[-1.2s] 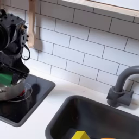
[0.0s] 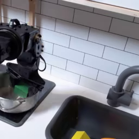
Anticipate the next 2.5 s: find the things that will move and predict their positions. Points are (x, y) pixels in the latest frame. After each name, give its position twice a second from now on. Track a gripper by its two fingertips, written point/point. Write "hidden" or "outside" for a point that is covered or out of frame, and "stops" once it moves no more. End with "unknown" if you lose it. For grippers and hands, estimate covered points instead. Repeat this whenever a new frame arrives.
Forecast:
steel pot: (16, 92) (23, 94) (30, 98) stops
green block: (21, 91) (29, 93) (36, 97) (27, 82) (12, 72) (2, 68)
gripper: (19, 85)/(30, 91) (27, 87)/(38, 93) (34, 90)/(45, 96) (25, 75)/(37, 81) (9, 65)/(21, 71) outside/(7, 66)

